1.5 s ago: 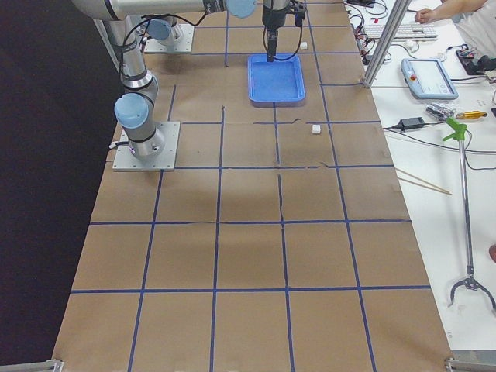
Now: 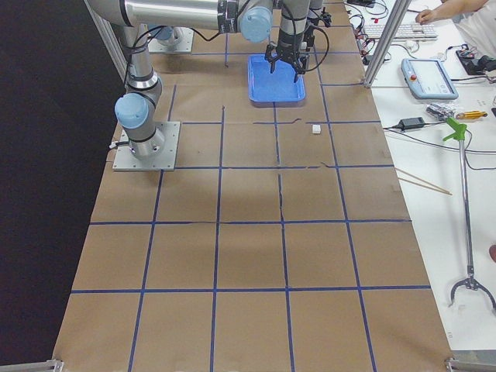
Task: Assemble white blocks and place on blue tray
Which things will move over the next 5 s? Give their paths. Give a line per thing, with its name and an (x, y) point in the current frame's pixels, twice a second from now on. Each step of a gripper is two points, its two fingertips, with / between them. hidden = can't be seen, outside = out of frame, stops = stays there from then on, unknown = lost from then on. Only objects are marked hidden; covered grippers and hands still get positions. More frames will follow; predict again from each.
small white block: (303, 46) hidden hidden hidden hidden (273, 73) (273, 74) (274, 75) (274, 76) (274, 77) hidden
right gripper: (295, 82)/(272, 73) (311, 91)/(291, 83) (327, 99)/(310, 93) (337, 108)/(323, 104) (329, 117)/(317, 115) (322, 127)/(312, 127) (321, 128)/(311, 128) (321, 128)/(312, 128) (321, 127)/(313, 127) (315, 119)/(308, 119) (300, 102)/(293, 102)
left gripper: outside outside outside (287, 35)/(293, 32) (279, 53)/(286, 51) (270, 71)/(278, 71) (268, 69)/(277, 69) (266, 59)/(279, 58) (265, 49)/(280, 48) (263, 43)/(281, 41) outside

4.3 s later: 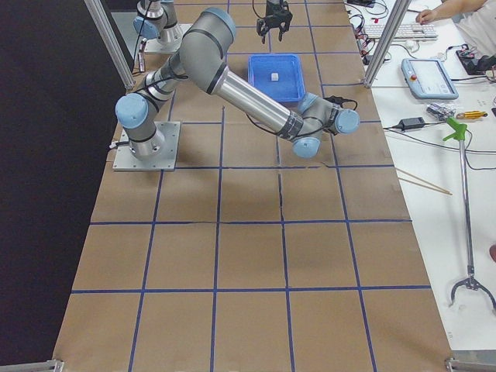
right gripper: (321, 126)/(314, 126) (306, 109)/(299, 109) (291, 91)/(284, 91) (284, 84)/(277, 84) (281, 84)/(274, 84) (279, 84)/(272, 84) stops

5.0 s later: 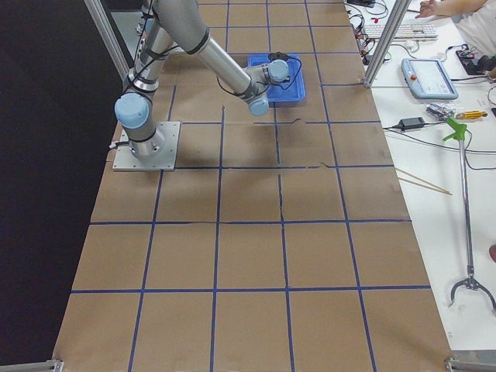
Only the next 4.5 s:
right gripper: (277, 81)/(270, 81) (277, 81)/(270, 81) (278, 81)/(270, 81) (282, 82)/(269, 80) (285, 82)/(268, 79) (288, 83)/(268, 78) (289, 85)/(272, 75) (285, 83)/(272, 71) (276, 76)/(269, 65) (267, 69)/(267, 59)

